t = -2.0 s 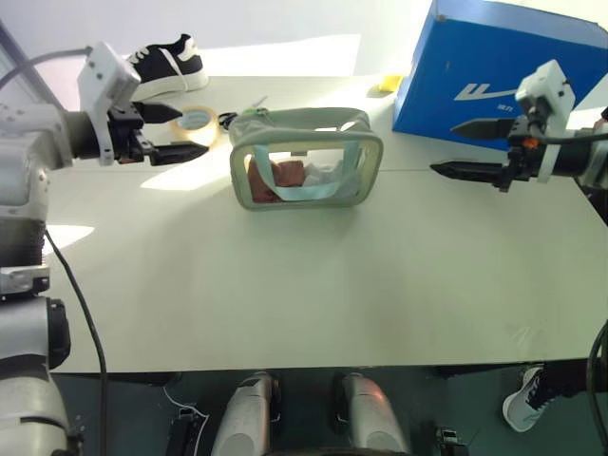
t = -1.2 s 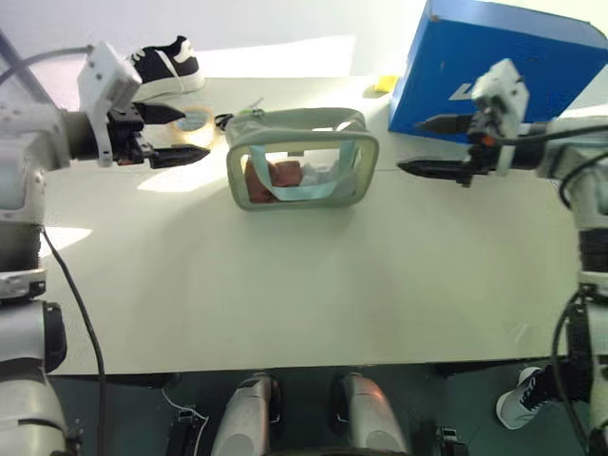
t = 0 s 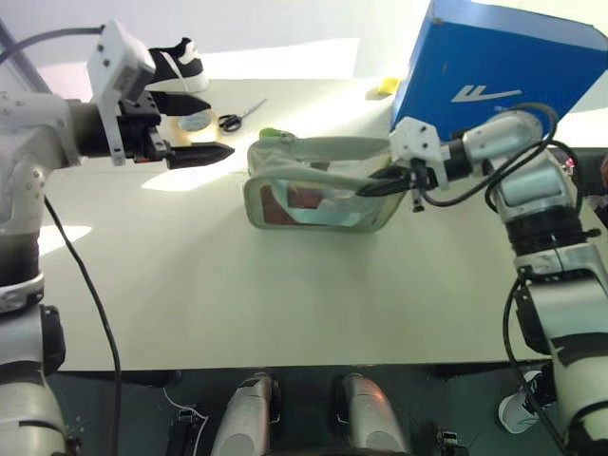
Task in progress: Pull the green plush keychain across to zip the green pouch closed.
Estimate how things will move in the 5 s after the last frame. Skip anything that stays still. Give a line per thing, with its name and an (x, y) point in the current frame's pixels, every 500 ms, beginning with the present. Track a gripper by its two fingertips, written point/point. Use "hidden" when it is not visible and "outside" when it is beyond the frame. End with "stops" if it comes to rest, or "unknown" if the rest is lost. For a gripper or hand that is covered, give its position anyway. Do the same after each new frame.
green plush keychain: (273, 140) hidden hidden hidden hidden hidden hidden hidden hidden (272, 160) (269, 151)
left gripper: (236, 150)/(212, 106) (244, 164)/(223, 122) (262, 182)/(243, 150) (264, 173)/(262, 169) (264, 174)/(262, 170) (262, 173)/(258, 164) (262, 167)/(246, 135) (245, 143)/(223, 114) (260, 149)/(243, 110) (269, 169)/(258, 130) (270, 154)/(268, 145)
right gripper: (355, 193)/(367, 177) (351, 185)/(361, 166) (352, 188)/(354, 152) (337, 161)/(342, 121) (316, 151)/(327, 115) (364, 188)/(365, 155) (362, 179)/(368, 164) (360, 178)/(368, 165) (360, 179)/(368, 166) stops

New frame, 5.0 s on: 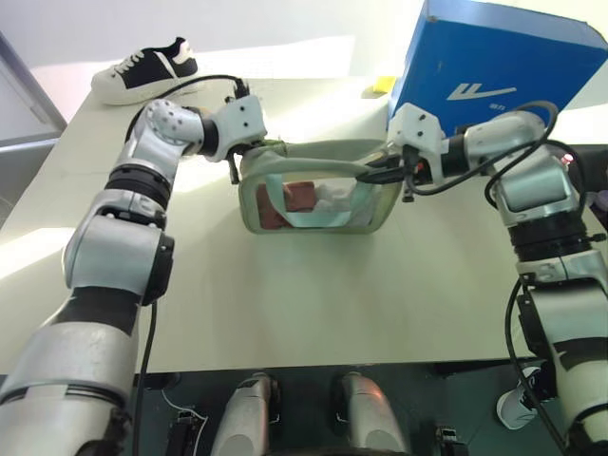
green zippered pouch: (319, 186) (318, 185) (317, 184) (316, 184) (316, 184) (316, 184) (315, 184) (319, 184) (324, 182) (344, 173) (343, 187)
green plush keychain: (269, 151) (300, 112) (301, 134) (298, 140) (298, 139) (298, 141) (300, 135) (305, 136) (312, 132) (345, 115) (342, 129)
left gripper: (270, 154)/(268, 145) (292, 112)/(290, 103) (295, 144)/(293, 113) (276, 170)/(274, 119) (254, 191)/(249, 142) (254, 181)/(252, 176) (252, 176)/(250, 170) (256, 176)/(254, 170) (259, 175)/(257, 169) (274, 173)/(272, 168) (274, 182)/(271, 175)
right gripper: (355, 178)/(364, 165) (354, 176)/(362, 164) (352, 176)/(360, 163) (351, 175)/(359, 163) (351, 174)/(359, 162) (350, 174)/(359, 162) (329, 181)/(340, 145) (287, 130)/(308, 106) (302, 135)/(318, 124) (338, 114)/(348, 108) (335, 127)/(345, 123)

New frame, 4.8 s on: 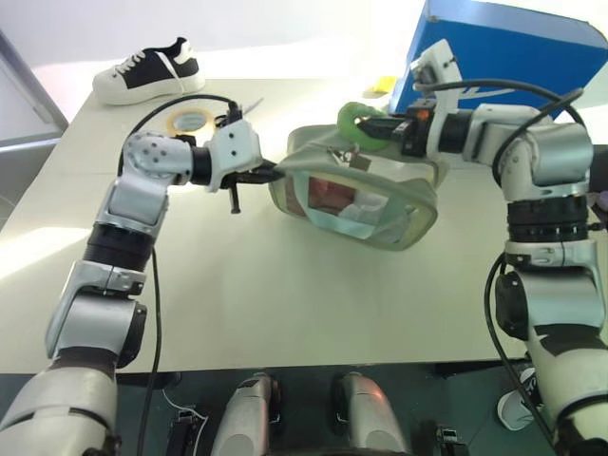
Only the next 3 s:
green zippered pouch: (357, 185) (322, 189) (316, 195) (318, 197) (324, 199) (331, 201) (335, 204)
green plush keychain: (364, 126) (310, 133) (306, 141) (314, 142) (363, 159) (422, 180) (441, 217)
left gripper: (285, 175)/(283, 169) (257, 192)/(253, 185) (249, 188)/(245, 181) (250, 187)/(247, 180) (256, 189)/(253, 182) (263, 191)/(260, 185) (267, 193)/(264, 186)
right gripper: (356, 124)/(366, 120) (302, 132)/(313, 127) (299, 140)/(310, 134) (306, 141)/(318, 134) (358, 161)/(367, 153) (422, 185)/(427, 177) (440, 226)/(444, 217)

